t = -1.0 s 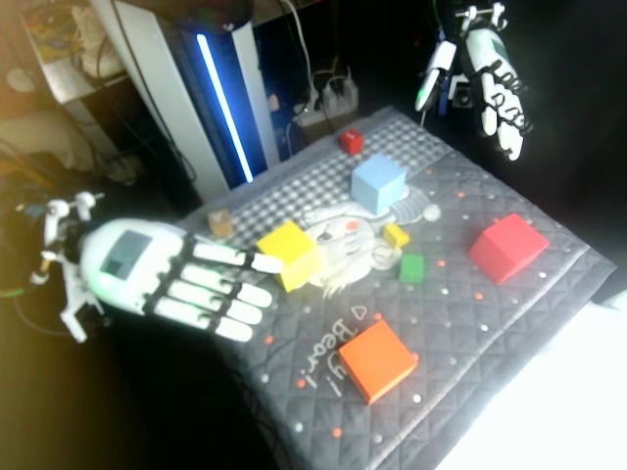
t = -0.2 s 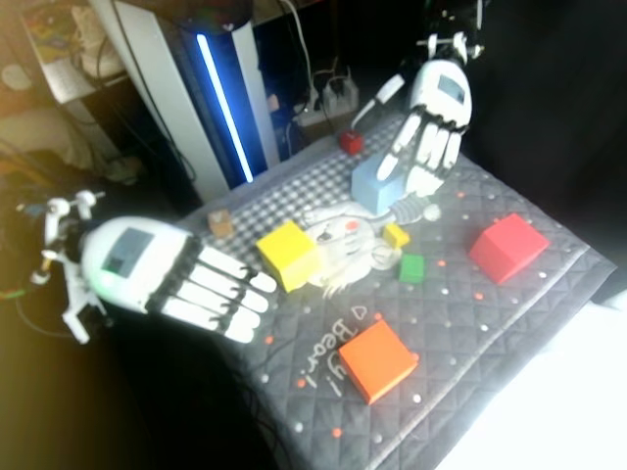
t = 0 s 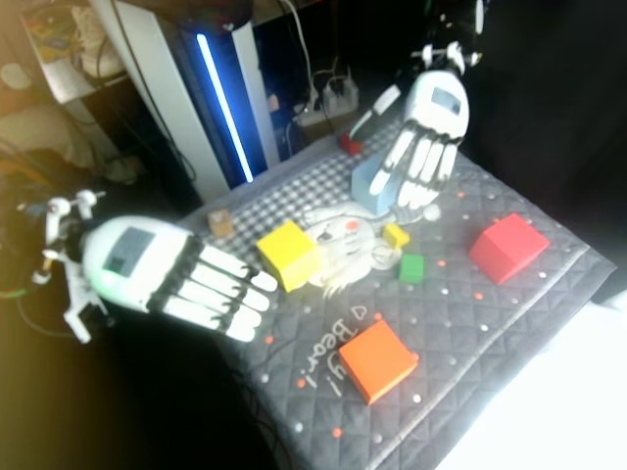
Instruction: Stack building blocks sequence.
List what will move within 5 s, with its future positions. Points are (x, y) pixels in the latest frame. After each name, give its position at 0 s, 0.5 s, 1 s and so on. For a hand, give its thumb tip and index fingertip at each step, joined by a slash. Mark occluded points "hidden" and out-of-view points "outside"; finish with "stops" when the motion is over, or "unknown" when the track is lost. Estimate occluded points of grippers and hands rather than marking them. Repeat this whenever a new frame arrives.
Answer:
light blue cube: (378, 184) (379, 185) (397, 184) (474, 176) (528, 193) (531, 209) (532, 212) (529, 218) (528, 222) (526, 225) (525, 228)
left robot hand: (214, 258)/(275, 287) (214, 258)/(273, 288) (214, 258)/(273, 288) (212, 259)/(272, 290) (212, 260)/(272, 290) (216, 259)/(274, 288) (216, 259)/(273, 289) (216, 259)/(273, 289) (234, 247)/(294, 263) (252, 234)/(315, 236) (268, 225)/(335, 217)
right robot hand: (350, 136)/(373, 192) (363, 163)/(363, 212) (372, 176)/(389, 212) (442, 162)/(477, 202) (485, 187)/(542, 224) (488, 201)/(543, 244) (488, 204)/(542, 248) (489, 206)/(550, 257) (462, 177)/(535, 210) (435, 148)/(520, 164) (413, 126)/(507, 129)

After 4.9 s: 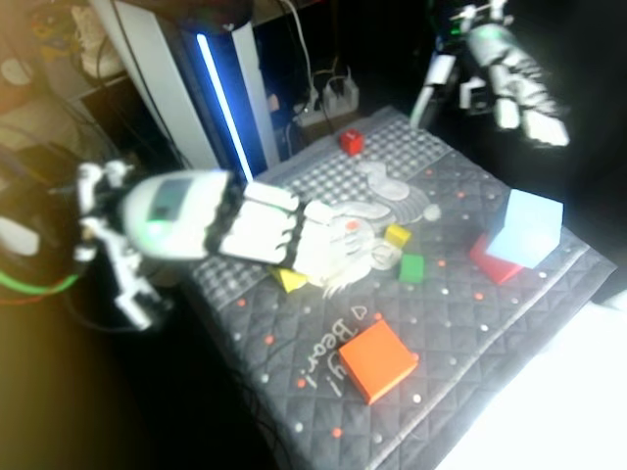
large yellow cube: (290, 256) (300, 256) (310, 256) (325, 268) (361, 323) (379, 349) (383, 355) (386, 361) (390, 364) (388, 359) (389, 358)
left robot hand: (266, 224)/(332, 215) (276, 230)/(346, 225) (285, 235)/(360, 234) (300, 249)/(379, 256) (333, 294)/(418, 329) (351, 314)/(434, 358) (356, 317)/(436, 357) (359, 317)/(450, 354) (361, 318)/(460, 353) (360, 315)/(461, 341) (357, 310)/(466, 327)
right robot hand: (413, 125)/(508, 127) (411, 128)/(501, 134) (409, 131)/(494, 141) (406, 133)/(488, 147) (405, 135)/(484, 151) (404, 136)/(481, 154) stops

